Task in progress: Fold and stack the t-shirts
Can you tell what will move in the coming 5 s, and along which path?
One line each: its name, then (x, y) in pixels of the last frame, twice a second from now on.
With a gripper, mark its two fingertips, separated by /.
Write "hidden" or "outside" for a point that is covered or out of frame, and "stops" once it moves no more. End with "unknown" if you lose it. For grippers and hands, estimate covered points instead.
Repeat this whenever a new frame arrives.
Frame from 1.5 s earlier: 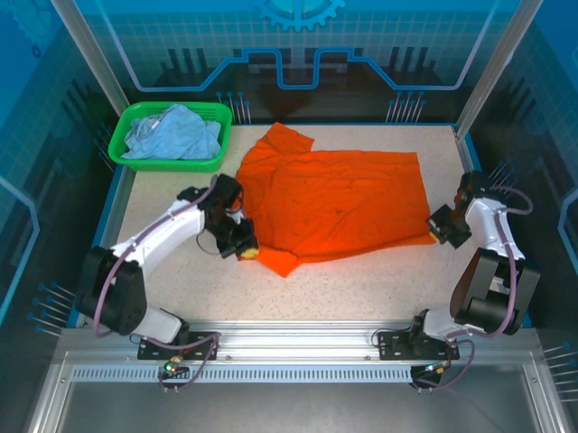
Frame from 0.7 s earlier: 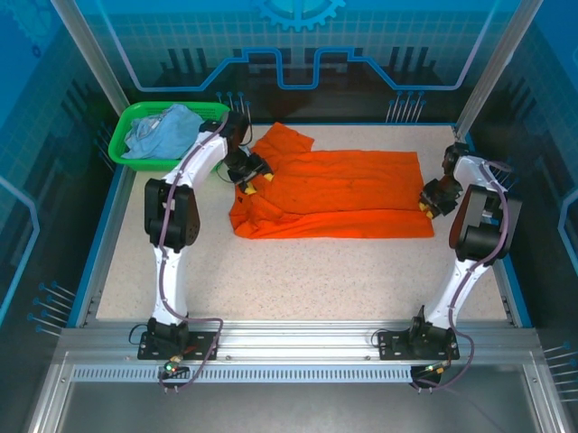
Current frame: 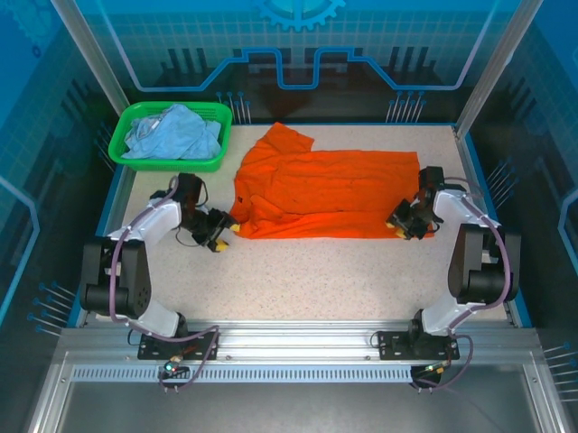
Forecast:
orange t-shirt: (325, 190) (325, 190) (325, 190) (326, 192) (328, 197) (328, 198) (329, 198) (319, 212) (309, 226) stops
robot's left gripper: (219, 240)/(231, 230) (227, 231)/(233, 217) (230, 236)/(233, 228) (219, 234)/(219, 233) (194, 241)/(200, 231) (246, 207)/(250, 205) (252, 229)/(257, 228) (224, 242)/(230, 241) (195, 241)/(211, 237) (211, 228)/(226, 220) (216, 231)/(227, 221)
robot's right gripper: (392, 224)/(398, 231) (389, 226)/(397, 233) (391, 229)/(398, 235) (402, 230)/(407, 237) (407, 230)/(414, 240) (417, 222)/(423, 232) (423, 233)/(427, 240) (420, 248)/(426, 257) (406, 232)/(424, 252) (267, 228)/(283, 222) (250, 247)/(263, 237)

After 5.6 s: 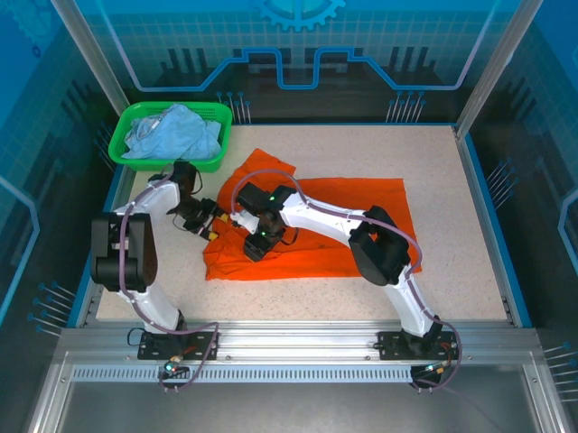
orange t-shirt: (309, 226) (309, 226) (309, 226) (309, 226) (309, 226) (309, 226) (309, 226) (309, 226) (309, 230) (306, 239) (305, 241)
robot's left gripper: (207, 232)/(218, 222) (205, 236)/(215, 225) (204, 235)/(213, 225) (222, 251)/(226, 248) (212, 271)/(218, 268) (210, 269)/(217, 265) (210, 239)/(224, 233) (240, 245)/(251, 243) (223, 262)/(234, 260) (213, 276)/(225, 273) (211, 205)/(239, 198)
robot's right gripper: (252, 254)/(262, 244) (256, 252)/(262, 246) (259, 249)/(259, 249) (259, 249)/(260, 249) (267, 241)/(268, 241) (282, 234)/(282, 234) (297, 218)/(308, 219) (357, 251)/(364, 256) (377, 267)/(385, 276) (380, 281)/(389, 293) (388, 232)/(404, 250)

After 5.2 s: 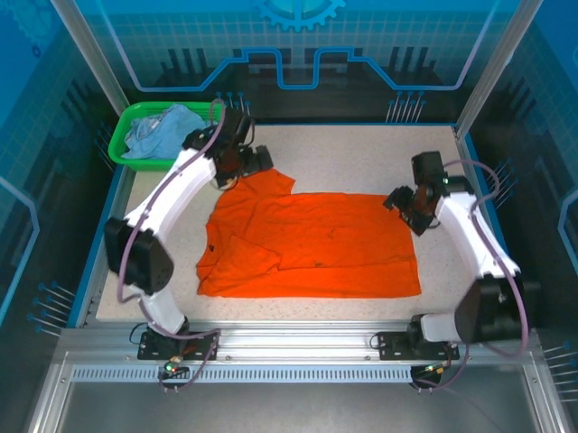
robot's left gripper: (222, 166)/(256, 160) (238, 144)/(263, 144) (242, 147)/(263, 146) (247, 151)/(266, 153) (244, 153)/(263, 156) (239, 146)/(258, 147) (237, 149)/(254, 150) (238, 155)/(252, 155) (241, 155)/(249, 155) (243, 154)/(249, 154) (246, 152)/(248, 152)
robot's right gripper: (393, 206)/(410, 223) (401, 186)/(417, 198) (398, 185)/(414, 196) (397, 183)/(411, 195) (397, 189)/(410, 200) (395, 190)/(409, 201) (394, 190)/(407, 201) (394, 189)/(407, 200) (397, 191)/(410, 202) (401, 194)/(413, 203) (403, 195)/(410, 199)

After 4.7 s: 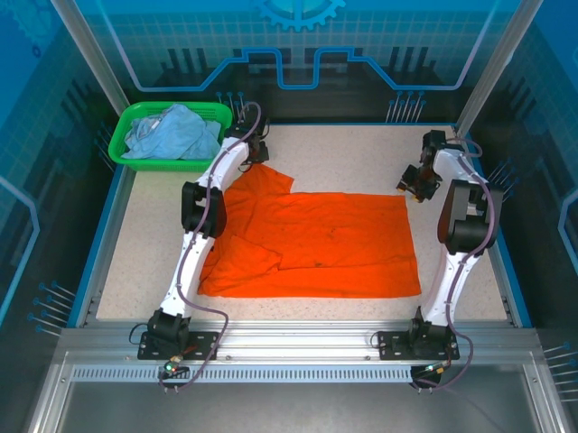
orange t-shirt: (305, 241) (305, 241) (305, 241) (305, 241) (306, 249) (307, 256) stops
robot's left gripper: (244, 152)/(249, 152) (247, 152)/(248, 152) (251, 149)/(251, 149) (249, 140)/(249, 140) (239, 157)/(239, 157) (222, 194)/(223, 194) (213, 229)/(214, 229) (182, 236)/(204, 229) (194, 213)/(213, 210) (209, 210)/(222, 206) (205, 211)/(222, 207)
robot's right gripper: (404, 190)/(413, 197) (404, 193)/(409, 197) (403, 192)/(403, 193) (405, 193)/(405, 194) (410, 199)/(410, 200) (423, 220)/(423, 220) (420, 234)/(420, 234) (426, 240)/(432, 249) (385, 220)/(392, 225) stops

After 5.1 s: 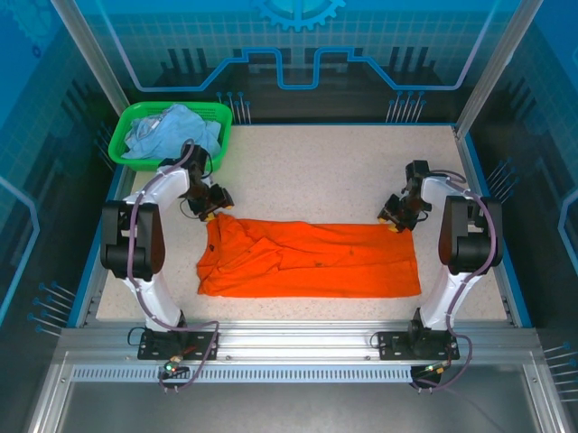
robot's left gripper: (206, 211)/(221, 207) (216, 215)/(221, 214) (202, 207)/(203, 207) (209, 208)/(224, 205) (218, 215)/(232, 212) (220, 212)/(228, 211) (223, 210)/(223, 210) (205, 205)/(206, 205) (196, 192)/(213, 189) (232, 230)/(240, 228) (231, 227)/(240, 225)
robot's right gripper: (383, 221)/(390, 226) (385, 219)/(392, 225) (392, 218)/(398, 226) (392, 218)/(398, 226) (392, 218)/(398, 226) (392, 218)/(398, 226) (392, 218)/(398, 226) (395, 218)/(402, 227) (397, 198)/(407, 212) (294, 211)/(302, 213) (267, 214)/(277, 216)

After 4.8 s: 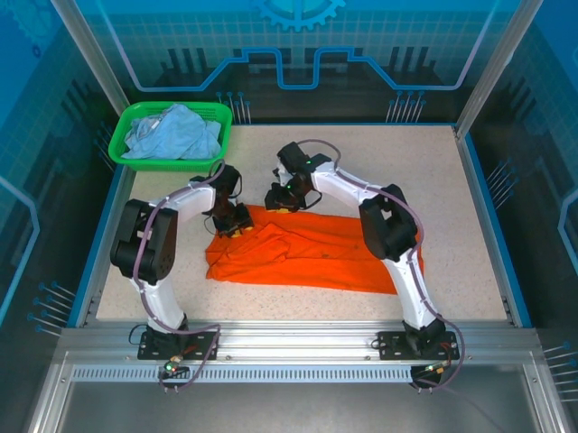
robot's right gripper: (268, 207)/(277, 209) (265, 221)/(274, 222) (265, 222)/(275, 223) (264, 224)/(273, 223) (261, 221)/(270, 220) (262, 222)/(272, 220) (264, 223)/(274, 221) (264, 222)/(273, 221) (265, 224)/(273, 222) (270, 225)/(271, 225) (276, 234)/(276, 233)

